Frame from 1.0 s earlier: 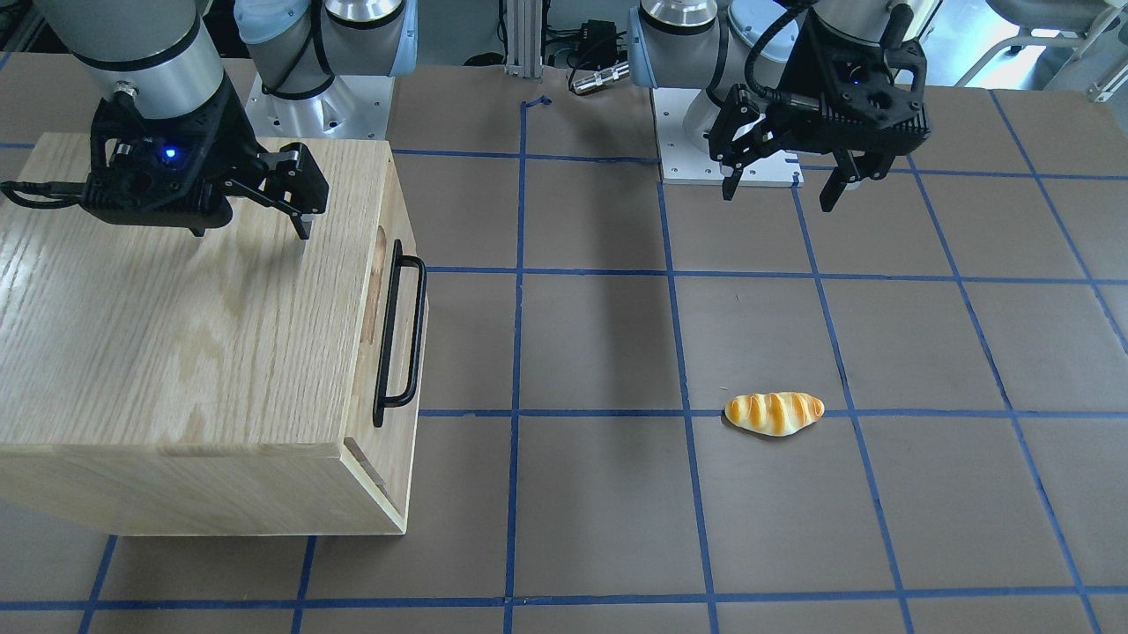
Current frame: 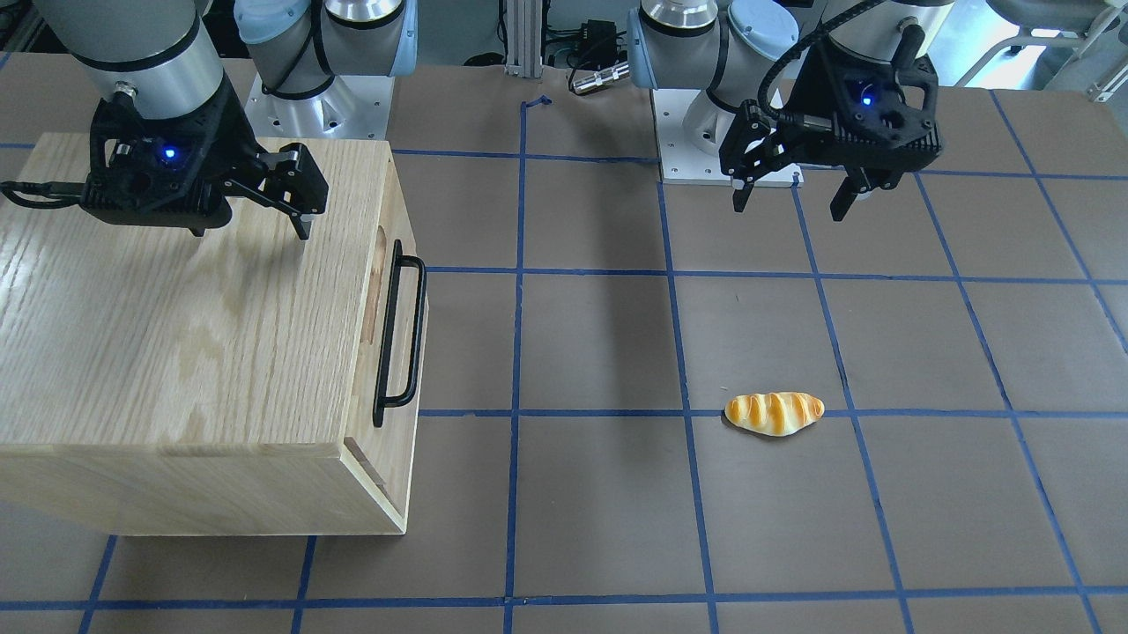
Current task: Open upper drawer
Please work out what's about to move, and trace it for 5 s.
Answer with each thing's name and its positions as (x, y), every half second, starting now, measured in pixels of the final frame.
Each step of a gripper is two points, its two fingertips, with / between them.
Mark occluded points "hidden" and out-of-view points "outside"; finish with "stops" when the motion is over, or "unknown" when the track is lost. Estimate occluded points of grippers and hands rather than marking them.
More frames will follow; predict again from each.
robot's left gripper: (830, 216)/(740, 209) (829, 209)/(740, 204) (774, 260)/(691, 257) (629, 314)/(547, 309) (517, 326)/(436, 317) (496, 327)/(416, 316) (488, 329)/(409, 318) (483, 329)/(404, 318) (481, 332)/(403, 321) (478, 333)/(401, 321) (486, 331)/(409, 315)

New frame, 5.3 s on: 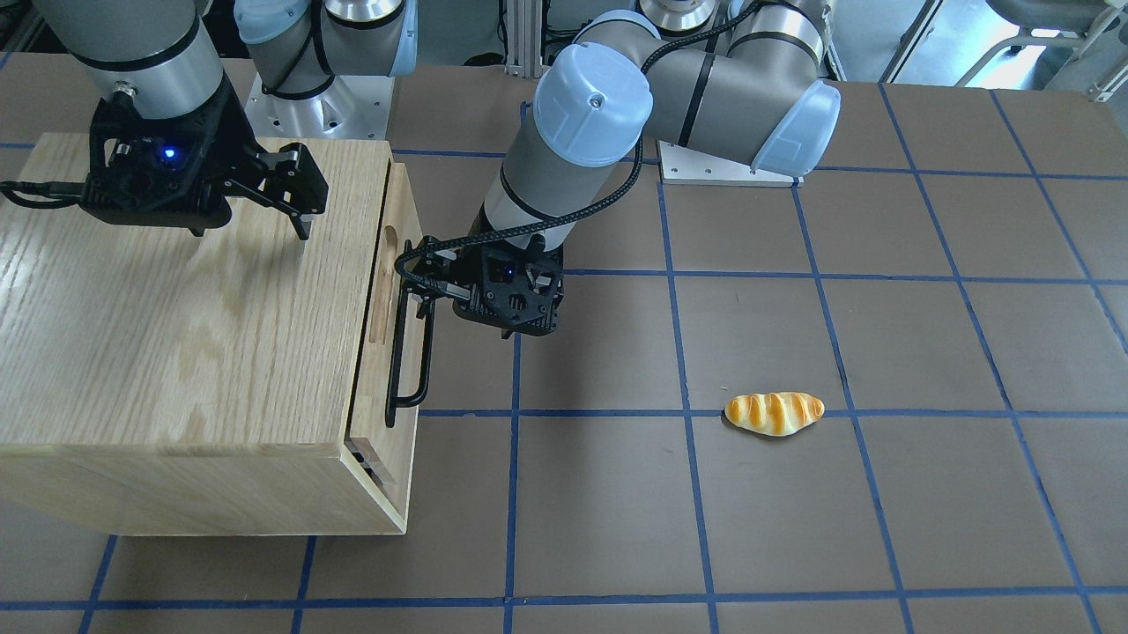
wooden upper drawer with black handle: (213, 322) (249, 322) (283, 322) (320, 322) (354, 322) (379, 322) (398, 322) stops
robot's left gripper: (499, 335)/(422, 318) (529, 345)/(452, 328) (562, 352)/(485, 336) (594, 353)/(519, 339) (626, 343)/(552, 330) (649, 343)/(575, 333) (669, 335)/(596, 326) (690, 327)/(617, 318) (793, 277)/(712, 271) (862, 215)/(771, 212) (840, 204)/(749, 200)

